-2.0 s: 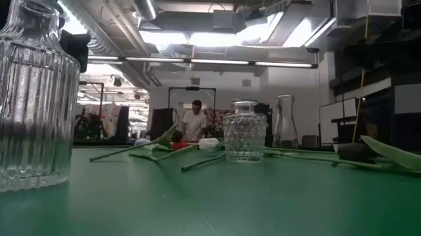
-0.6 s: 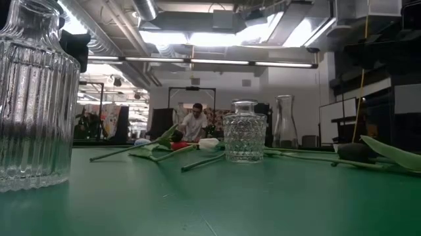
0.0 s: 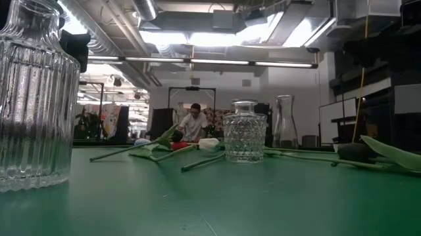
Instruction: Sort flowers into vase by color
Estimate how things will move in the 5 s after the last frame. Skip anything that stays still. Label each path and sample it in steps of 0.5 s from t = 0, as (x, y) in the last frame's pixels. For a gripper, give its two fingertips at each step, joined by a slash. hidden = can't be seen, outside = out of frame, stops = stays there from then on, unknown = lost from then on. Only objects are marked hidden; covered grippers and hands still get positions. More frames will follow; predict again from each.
white tulip: (258, 148) (258, 148) (258, 148) (258, 148) (258, 148) (258, 148) (258, 148) (258, 148) (258, 148) (258, 149) (251, 128)
robot's left gripper: (87, 36)/(61, 21) (87, 37)/(62, 21) (93, 21)/(72, 2) outside outside outside outside outside outside stops
robot's right gripper: (370, 41)/(347, 46) (348, 37)/(336, 44) outside/(342, 15) outside (336, 6)/(320, 11) (286, 85)/(273, 81) (257, 110)/(251, 107) (256, 127)/(253, 122) (257, 144)/(255, 137) (255, 156)/(254, 149) (259, 156)/(259, 152)

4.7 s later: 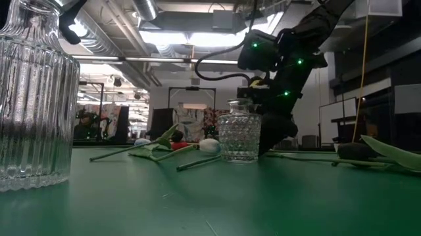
white tulip: (258, 149) (247, 113) (236, 78) (227, 50) hidden (294, 19) (294, 42) (286, 49) (282, 57) (290, 69) (285, 73)
short diamond-patterned glass vase: (240, 132) (237, 132) (234, 132) stops
pinkish-red tulip: (218, 157) (212, 157) (206, 157) (201, 157) stops
robot's left gripper: outside outside outside outside (98, 7)/outside (99, 9)/outside (102, 15)/outside (103, 20)/outside (103, 20)/(97, 0) (104, 22)/(98, 2) (104, 24)/(99, 4)
robot's right gripper: (256, 156)/(255, 149) (260, 155)/(260, 155) (235, 109)/(235, 109) outside outside outside (295, 18)/(295, 18) (283, 33)/(284, 33) (285, 37)/(285, 37) (288, 50)/(289, 50) (282, 57)/(282, 58)

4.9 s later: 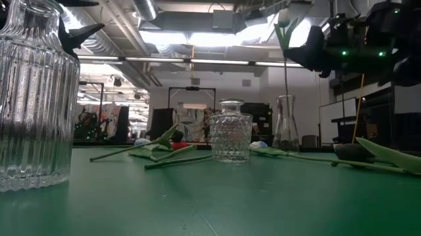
white tulip: (285, 72) (285, 78) (284, 83) (282, 88) (279, 94) stops
bluish-white tulip: (320, 158) (320, 158) (320, 158) (320, 158) (320, 158) (320, 158) (320, 158) (320, 158) (319, 158) (313, 148) (298, 101)
pinkish-red tulip: (201, 157) (201, 157) (201, 157) (201, 157) (201, 157) (201, 157) (201, 157) (201, 157) (188, 159) (150, 163) (150, 163)
black tulip: (379, 157) (379, 157) (379, 157) (379, 157) (379, 157) (379, 157) (379, 157) (379, 157) (386, 156) (407, 153) (408, 153)
robot's left gripper: (104, 24)/(99, 4) (104, 24)/(99, 4) (105, 26)/(100, 6) (105, 26)/(100, 6) (105, 26)/(100, 6) (105, 26)/(100, 6) (105, 26)/(100, 6) (105, 26)/(100, 7) (105, 28)/(101, 8) (107, 32)/(103, 13) (107, 32)/(103, 13)
robot's right gripper: (284, 53)/(284, 54) (281, 63)/(281, 63) (281, 67)/(282, 67) (280, 62)/(285, 67) (285, 33)/(286, 42) (289, 87)/(291, 93) (284, 115)/(291, 115) (285, 144)/(294, 142) (293, 166)/(298, 164) (294, 159)/(295, 159) (276, 91)/(277, 91)

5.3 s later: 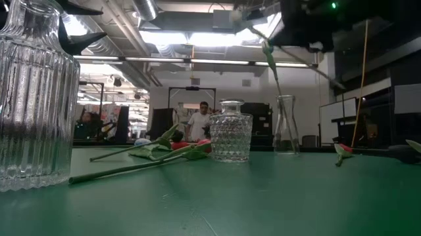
white tulip: (279, 94) (279, 94) (279, 94) (279, 94) (283, 94) (289, 94) stops
bluish-white tulip: (284, 50) (291, 18) (287, 9) (277, 16) (276, 26) (277, 39) (277, 36) (282, 22) hidden (308, 10) (295, 32)
robot's left gripper: (107, 32)/(103, 13) (107, 32)/(103, 13) (107, 40)/(106, 22) (107, 44)/(107, 26) (108, 46)/(107, 29) (109, 51)/(109, 34) (108, 56)/(109, 38) (108, 56)/(109, 38) (107, 57)/(109, 40) (108, 64)/(110, 47) (108, 69)/(111, 53)
robot's right gripper: (270, 39)/(270, 39) outside (286, 6)/(287, 6) (273, 10)/(273, 10) (261, 18)/(261, 18) (272, 31)/(272, 31) (271, 18)/(271, 18) (279, 11)/(279, 11) outside (300, 0)/(301, 0) (288, 16)/(288, 16)

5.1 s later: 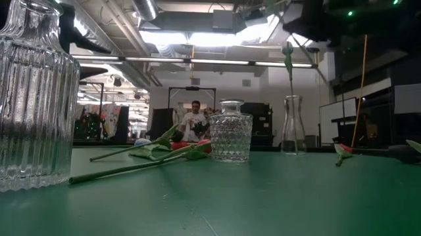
bluish-white tulip: (293, 36) hidden hidden (312, 34) (313, 27) hidden hidden (317, 9) (308, 14) (292, 22) (285, 29)
robot's right gripper: (284, 27)/(284, 27) outside outside (302, 24)/(302, 24) (306, 24)/(306, 24) outside outside outside outside (283, 7)/(283, 7) (284, 22)/(284, 22)

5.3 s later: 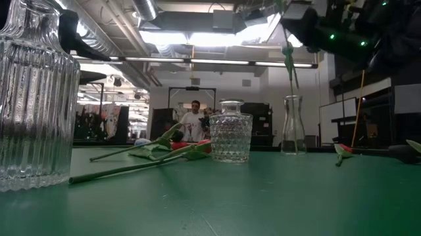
bluish-white tulip: (285, 33) (279, 43) (273, 54) (273, 65) (277, 77) (282, 88) stops
robot's left gripper: (106, 76)/(111, 61) (106, 75)/(111, 61) (106, 75)/(111, 61) (106, 75)/(111, 61) (106, 75)/(111, 61) (106, 75)/(111, 61) (109, 73)/(112, 57) (111, 69)/(112, 51) (111, 46)/(106, 24) (109, 39)/(102, 16) (105, 36)/(98, 12)
robot's right gripper: (279, 22)/(279, 22) (271, 37)/(271, 37) (266, 48)/(266, 48) (265, 49)/(266, 50) (264, 48)/(267, 51) (269, 33)/(272, 36) (288, 2)/(290, 7) outside outside outside outside

